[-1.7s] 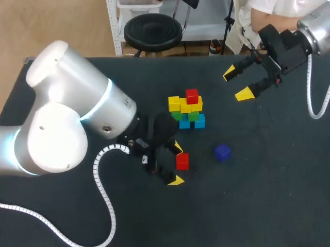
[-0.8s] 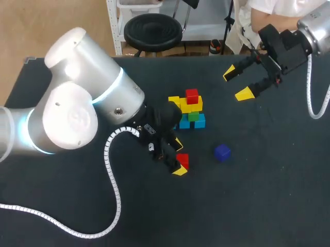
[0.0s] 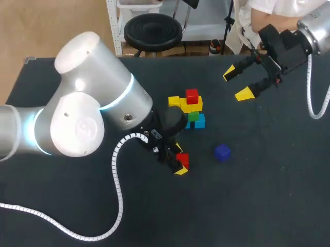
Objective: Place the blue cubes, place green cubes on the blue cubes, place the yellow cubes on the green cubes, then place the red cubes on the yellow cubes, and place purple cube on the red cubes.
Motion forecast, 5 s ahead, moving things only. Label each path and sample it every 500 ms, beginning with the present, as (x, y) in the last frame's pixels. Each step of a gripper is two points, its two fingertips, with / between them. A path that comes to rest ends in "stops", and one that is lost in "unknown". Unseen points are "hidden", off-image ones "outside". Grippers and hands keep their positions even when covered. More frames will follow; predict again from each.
red cube: (183, 162) (181, 158) (175, 145) (172, 137) (172, 122) (174, 105) (177, 101) (178, 98) stops
robot's left gripper: (179, 152)/(184, 172) (182, 156)/(183, 165) (170, 138)/(171, 147) (168, 130)/(168, 139) (171, 118)/(171, 127) (168, 96)/(169, 105) (174, 94)/(175, 101) (175, 92)/(176, 99) (176, 92)/(176, 99) stops

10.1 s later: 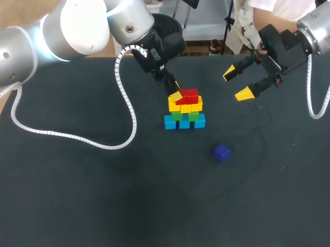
robot's left gripper: (178, 92)/(179, 98) (178, 92)/(179, 98) (178, 92)/(179, 98) (178, 92)/(179, 98) (178, 92)/(179, 98) (177, 88)/(180, 101) (167, 82)/(170, 92) (168, 97)/(168, 97) (171, 97)/(171, 97) (172, 96)/(172, 96) (165, 90)/(165, 90)

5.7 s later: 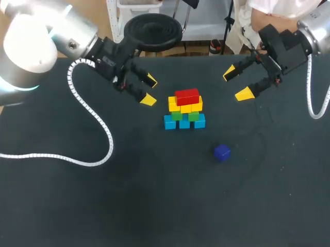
robot's left gripper: (155, 86)/(154, 101) (149, 81)/(151, 99) (146, 82)/(149, 101) (148, 73)/(148, 94) stops
robot's right gripper: (236, 97)/(225, 79) (236, 97)/(225, 79) (236, 97)/(225, 79) (236, 97)/(225, 79) (237, 102)/(224, 83) (253, 134)/(231, 109) (253, 146)/(232, 120) (242, 149)/(223, 128) (240, 163)/(220, 140) (238, 165)/(219, 144) (236, 163)/(218, 142)

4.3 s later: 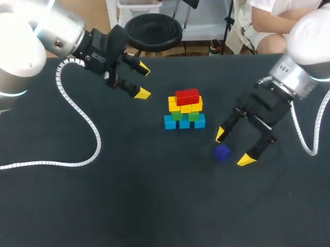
purple cube: (222, 153) (222, 151) (222, 151) (221, 152) (221, 153) (221, 153) (220, 150) (217, 140) (213, 127) (208, 115) (200, 104)
robot's right gripper: (238, 163)/(219, 142) (237, 164)/(218, 143) (235, 160)/(217, 138) (234, 158)/(220, 136) (231, 158)/(217, 137) (228, 160)/(215, 139) (222, 155)/(217, 145) (218, 143)/(215, 136) (210, 130)/(207, 123) (209, 128)/(206, 121) (202, 98)/(199, 90)

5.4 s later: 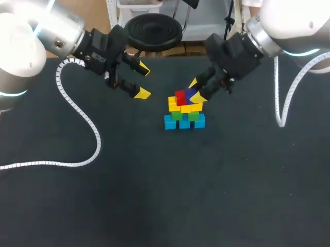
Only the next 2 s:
purple cube: (192, 96) (190, 94) (189, 92) stops
robot's right gripper: (192, 100)/(191, 92) (194, 98)/(192, 90) (190, 96)/(188, 88) stops

